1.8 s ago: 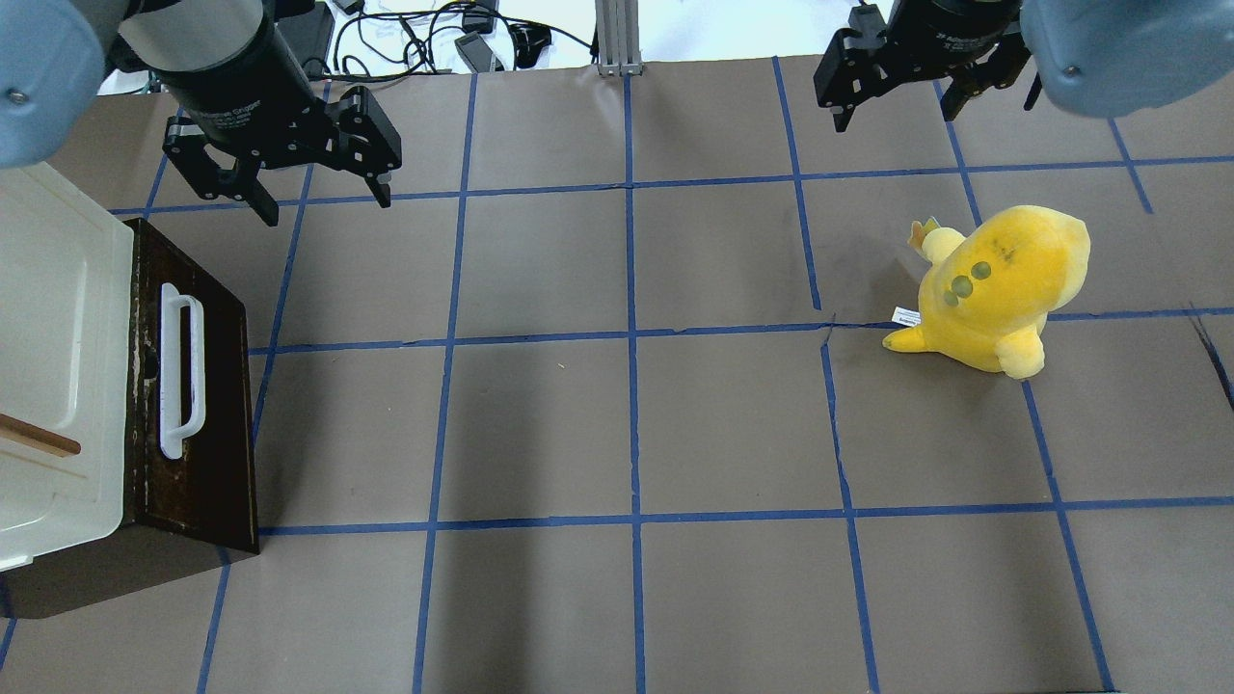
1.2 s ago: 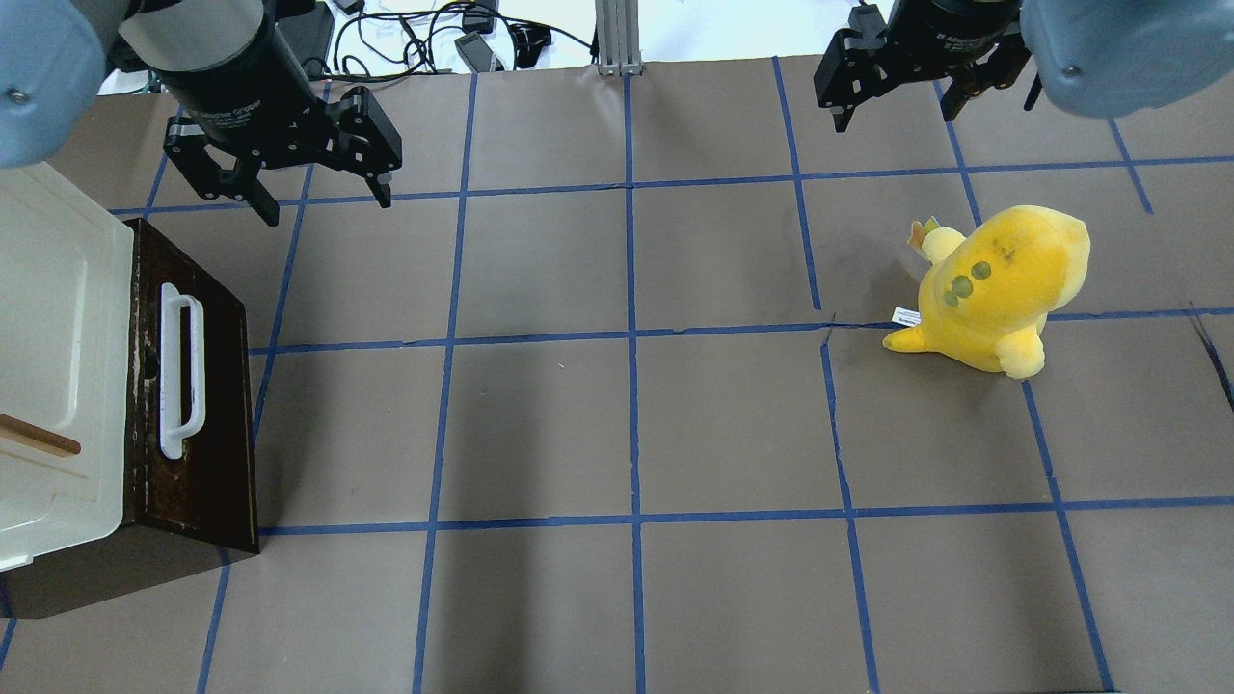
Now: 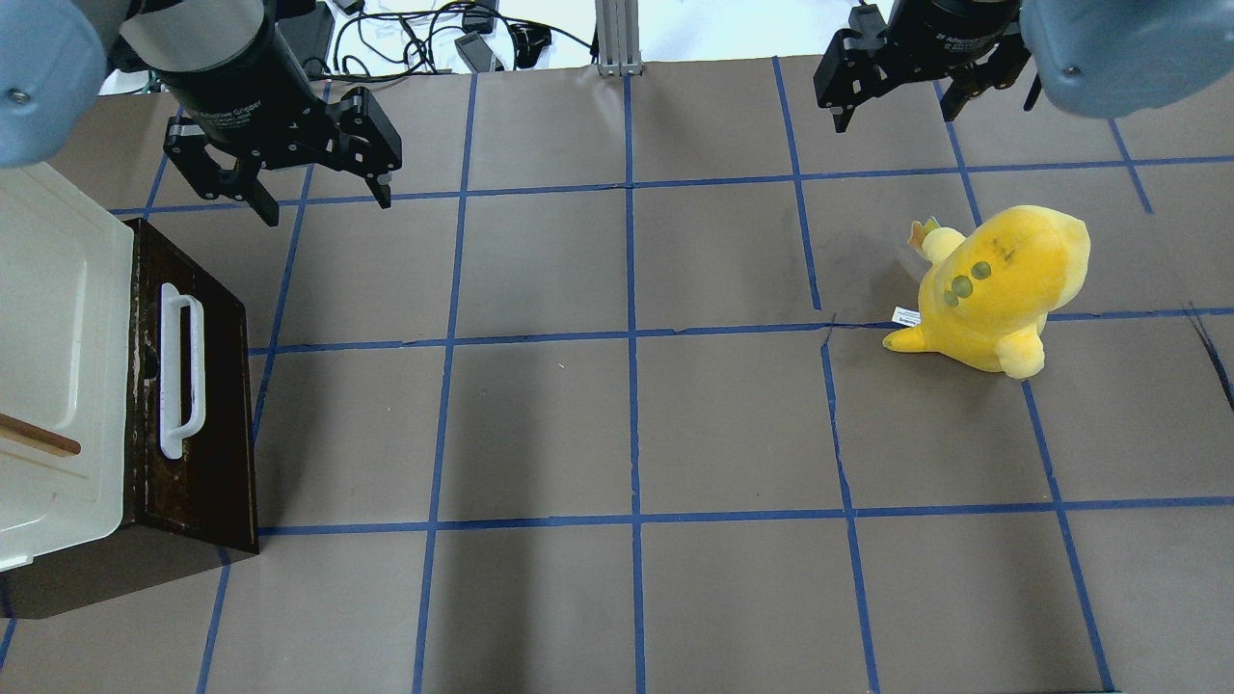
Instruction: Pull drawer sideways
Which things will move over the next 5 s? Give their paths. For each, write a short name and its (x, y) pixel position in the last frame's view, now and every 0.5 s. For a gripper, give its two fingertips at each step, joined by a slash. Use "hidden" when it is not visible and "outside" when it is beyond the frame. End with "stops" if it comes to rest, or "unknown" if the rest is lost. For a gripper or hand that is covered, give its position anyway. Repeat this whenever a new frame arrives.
robot's left gripper: (281, 218)/(383, 200) (281, 218)/(383, 200) (281, 218)/(383, 200) (281, 218)/(383, 200) (281, 218)/(383, 200) (281, 218)/(383, 200) (281, 219)/(383, 201) (282, 219)/(383, 201) (303, 233)/(402, 218) (317, 249)/(412, 263) (287, 282)/(366, 318)

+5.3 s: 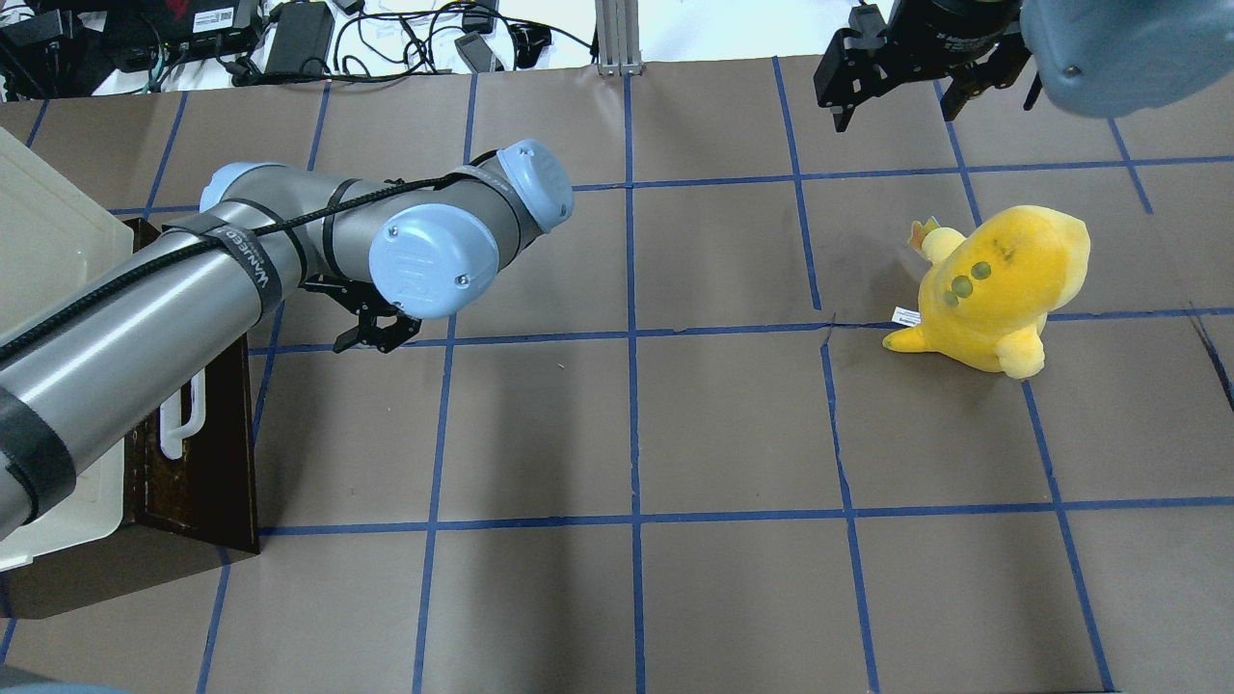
brown wooden drawer with white handle: (120, 384) (120, 384) (120, 384) (120, 384) (120, 384) (120, 384) (120, 384) (120, 384) (123, 384) (134, 382) (146, 381)
robot's left gripper: (263, 296)/(333, 342) (194, 305)/(259, 360) (179, 308)/(242, 358) (171, 320)/(228, 367) (167, 333)/(210, 369) (160, 340)/(195, 369) (165, 347)/(189, 366) (171, 352)/(187, 364) (176, 350)/(191, 362) (187, 347)/(202, 359) (198, 343)/(213, 356)

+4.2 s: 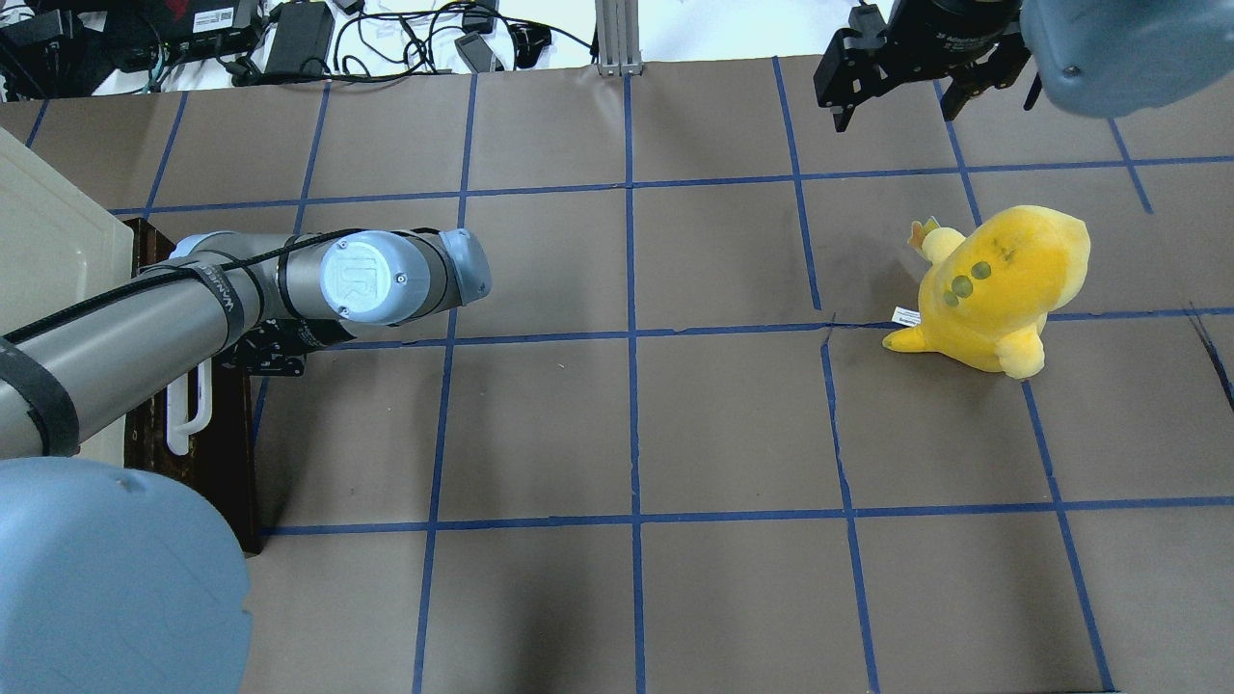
brown wooden drawer with white handle: (125, 384) (138, 382) (150, 381) (163, 379) (178, 378) (192, 377) (205, 376) stops
robot's left gripper: (179, 350)/(194, 362) (192, 346)/(207, 358) (203, 342)/(217, 354) (218, 337)/(232, 350) (235, 333)/(248, 346) (249, 331)/(262, 344) (263, 329)/(276, 343) (261, 321)/(284, 346) (252, 294)/(310, 345) (282, 283)/(368, 319) (313, 277)/(418, 281)

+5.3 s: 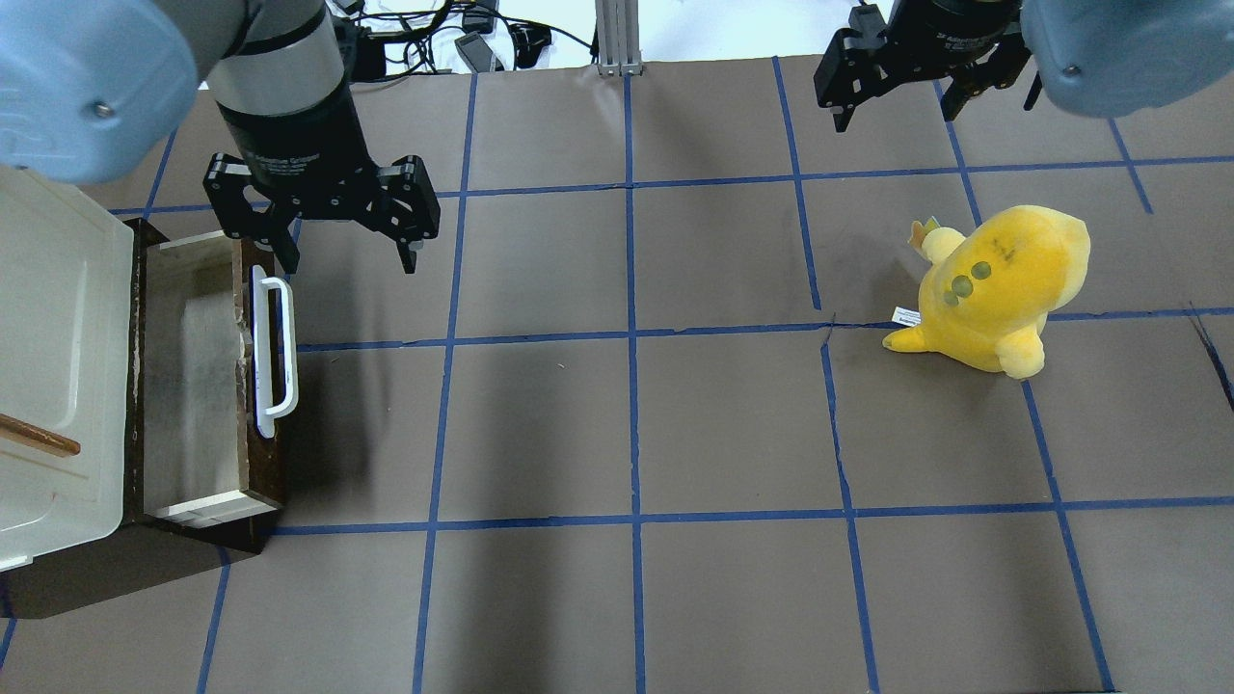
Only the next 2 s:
robot's left gripper: (301, 266)/(408, 264) (281, 215)/(383, 209) (287, 202)/(386, 196) stops

